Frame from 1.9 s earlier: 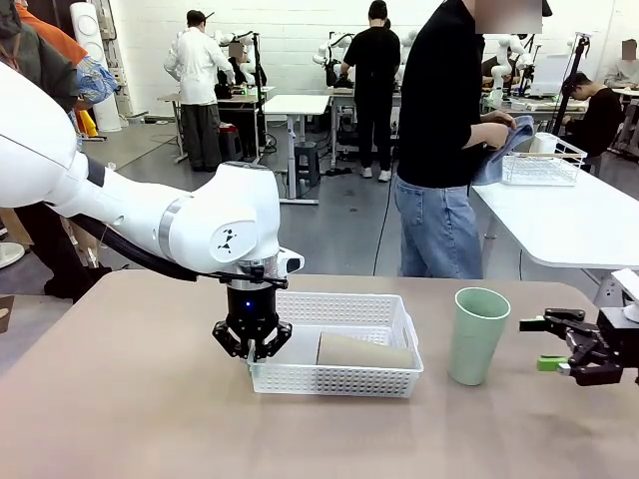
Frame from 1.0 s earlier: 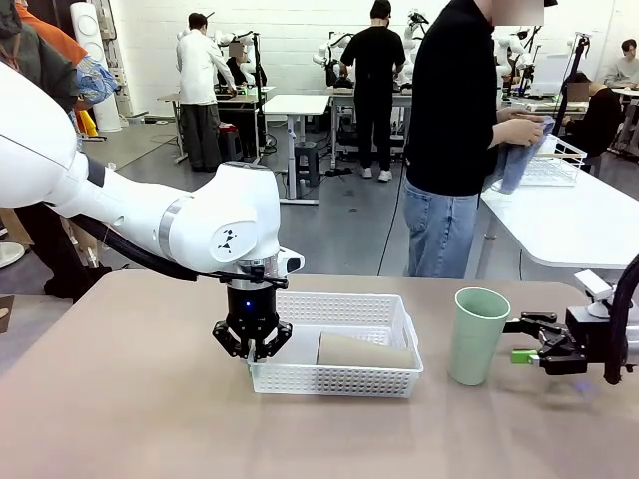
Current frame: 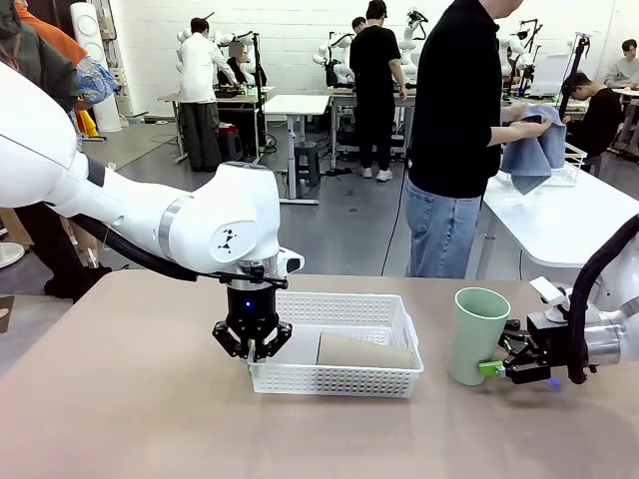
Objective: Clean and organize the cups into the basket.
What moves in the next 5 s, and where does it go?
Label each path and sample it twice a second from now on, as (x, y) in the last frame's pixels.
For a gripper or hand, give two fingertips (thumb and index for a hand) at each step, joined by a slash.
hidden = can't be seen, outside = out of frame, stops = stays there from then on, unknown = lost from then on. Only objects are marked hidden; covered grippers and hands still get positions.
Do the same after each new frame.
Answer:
mint green cup: (478, 335) (475, 337) (476, 339) (510, 300) (534, 275) (531, 281) (481, 249) (427, 261) (383, 280) (373, 290) (363, 299)
brown cup: (531, 132) (524, 127) (526, 118) hidden hidden hidden hidden hidden hidden hidden hidden
blue cloth: (533, 148) (525, 148) (531, 137) (541, 135) (545, 139) (543, 140) (541, 138) hidden (537, 160) (536, 160) (529, 163)
hand on the right: (540, 122)/(551, 120) (532, 117)/(542, 113) (537, 105)/(543, 96) (539, 101)/(552, 95) (538, 102)/(560, 102) (537, 104)/(560, 107) (536, 99)/(559, 106) outside outside outside outside
robot's right gripper: (466, 341)/(478, 368) (450, 346)/(460, 367) (451, 357)/(453, 360) (468, 319)/(482, 346) (499, 277)/(516, 307) (492, 289)/(509, 319) (463, 261)/(473, 297) (420, 276)/(420, 304) (398, 292)/(396, 314) (387, 301)/(387, 321) (374, 307)/(377, 329)

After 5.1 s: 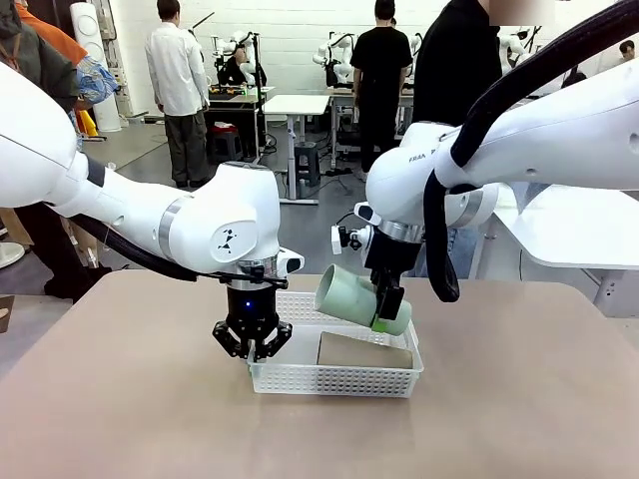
mint green cup: (361, 301) (359, 309) (355, 316) (350, 324) (347, 329) stops
brown cup: hidden hidden hidden hidden hidden hidden hidden (517, 157) (529, 207) (522, 250) (503, 288)
blue cloth: (527, 164) hidden hidden hidden hidden hidden hidden (542, 158) (536, 154) (532, 152) (531, 150)
hand on the left: outside outside outside outside outside outside outside (518, 120)/(526, 125) (536, 125)/(542, 133) (541, 125)/(547, 134) (536, 123)/(543, 128)
hand on the right: outside (523, 109)/(539, 114) (521, 111)/(535, 115) (517, 115)/(529, 118) (519, 117)/(529, 120) (530, 115)/(539, 121) (541, 113)/(548, 122) (541, 135)/(552, 147) (525, 194)/(546, 207) (522, 202)/(543, 215) (528, 177)/(543, 186)
robot's right gripper: (373, 309)/(376, 331) (367, 318)/(373, 339) (363, 316)/(370, 340) (363, 316)/(370, 340) (363, 309)/(375, 338) (466, 279)/(496, 323) (568, 285)/(598, 328) (548, 311)/(567, 345) (533, 311)/(549, 340) stops

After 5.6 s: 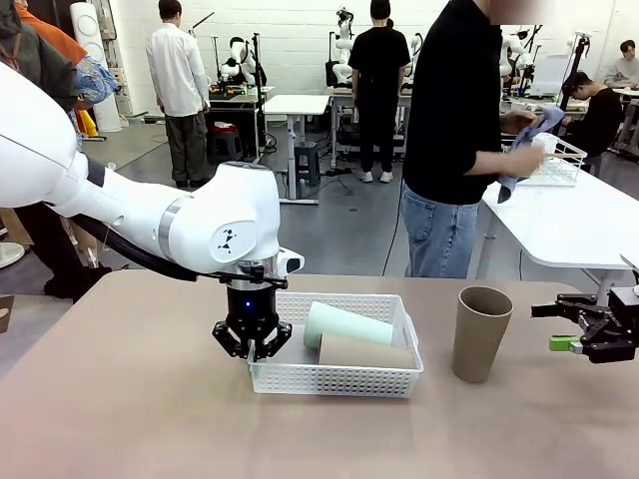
brown cup: (481, 333) (481, 333) (481, 333) (481, 333) (481, 333) (473, 337) (476, 336) (491, 295) (503, 263) (503, 266) (453, 247)
blue cloth: (529, 148) (499, 148) (500, 146) (502, 146) (517, 153) (535, 145) (576, 152) (569, 182) (564, 207) stops
hand on the left: (531, 120)/(538, 122) (502, 120)/(509, 123) (504, 116)/(512, 118) (508, 113)/(516, 114) (529, 103)/(537, 106) (552, 94)/(561, 92) (567, 100)/(576, 97) outside outside outside outside
hand on the right: (535, 147)/(543, 153) (508, 130)/(513, 136) (511, 128)/(516, 134) (517, 120)/(524, 124) (541, 112)/(548, 117) (567, 157)/(567, 171) (633, 114)/(637, 122) (603, 158)/(613, 163) (578, 194)/(593, 198) (577, 199)/(590, 203) outside
robot's right gripper: (534, 313)/(550, 342) (511, 325)/(527, 353) (497, 333)/(511, 360) (479, 338)/(494, 365) (457, 341)/(473, 368) (450, 359)/(455, 366) (451, 352)/(463, 368) (465, 303)/(486, 325) (471, 285)/(491, 305) (470, 287)/(490, 308) (440, 273)/(454, 294)

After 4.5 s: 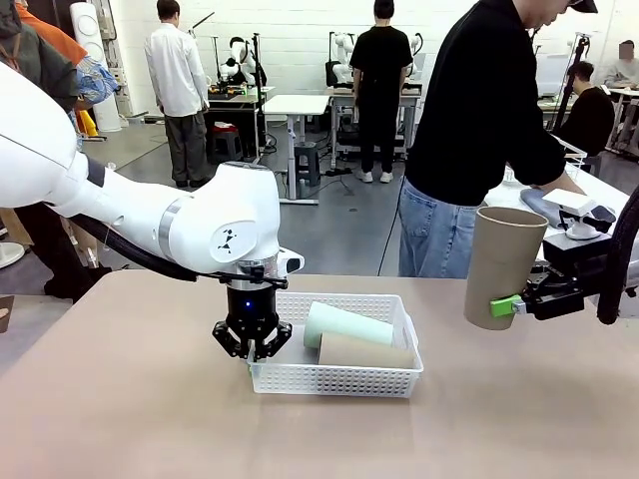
brown cup: (503, 266) (453, 247) (399, 256) (378, 286) (370, 294) (366, 302) (368, 310) (363, 316) stops
hand on the right: (577, 199)/(590, 203) outside outside (582, 199)/(594, 197) (565, 213)/(578, 211) (518, 217)/(521, 217) (491, 234)/(490, 242) (481, 241)/(476, 250) (487, 242)/(481, 252) (499, 250)/(493, 261) (500, 264)/(492, 274)
robot's right gripper: (470, 287)/(490, 308) (440, 273)/(454, 294) (411, 289)/(409, 306) (398, 297)/(394, 318) (390, 304)/(389, 324) (383, 310)/(386, 330) (386, 318)/(391, 340) (384, 314)/(389, 337) (381, 302)/(388, 326) (432, 275)/(456, 307) (526, 294)/(564, 335)

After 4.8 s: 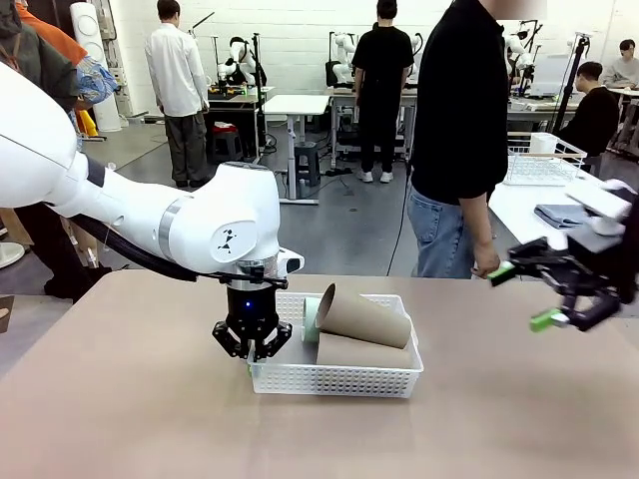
robot's right gripper: (499, 286)/(536, 326) (538, 294)/(568, 332) (532, 295)/(565, 334) (535, 295)/(570, 332) (569, 298)/(634, 308) outside outside outside outside outside outside

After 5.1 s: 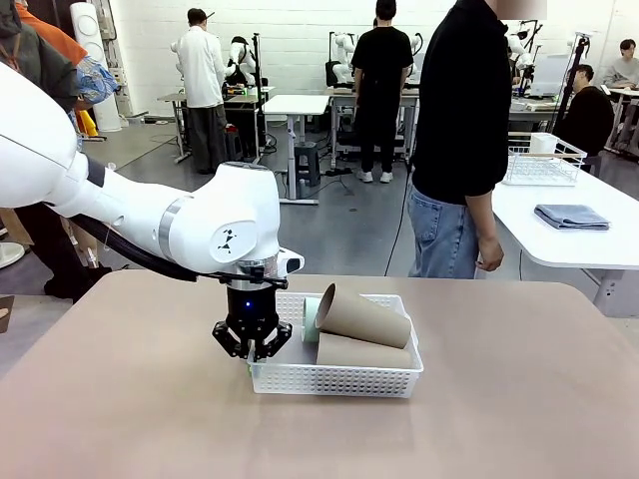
white perforated plastic basket: (335, 345) (325, 346) (314, 347) (283, 345) (220, 340) (158, 334) (133, 334) (133, 335) (133, 335) (133, 335) (129, 340)
mint green cup: (346, 324) (338, 325) (330, 327) (302, 325) (243, 320) (184, 315) (159, 314) (158, 315) (158, 315) (158, 315) (152, 318)
brown cup: (363, 361) (353, 362) (342, 363) (310, 361) (246, 354) (182, 347) (157, 346) (157, 347) stops
brown cup: (362, 316) (353, 317) (343, 319) (313, 317) (251, 311) (189, 305) (165, 303) stops
robot's left gripper: (256, 373)/(254, 373) (256, 373)/(254, 373) (256, 373)/(254, 373) (163, 367)/(160, 367) (59, 365)/(57, 365) (50, 363)/(48, 364) (67, 359)/(31, 363) (67, 354)/(27, 358) (73, 349)/(21, 354) (73, 347)/(19, 352) (32, 368)/outside

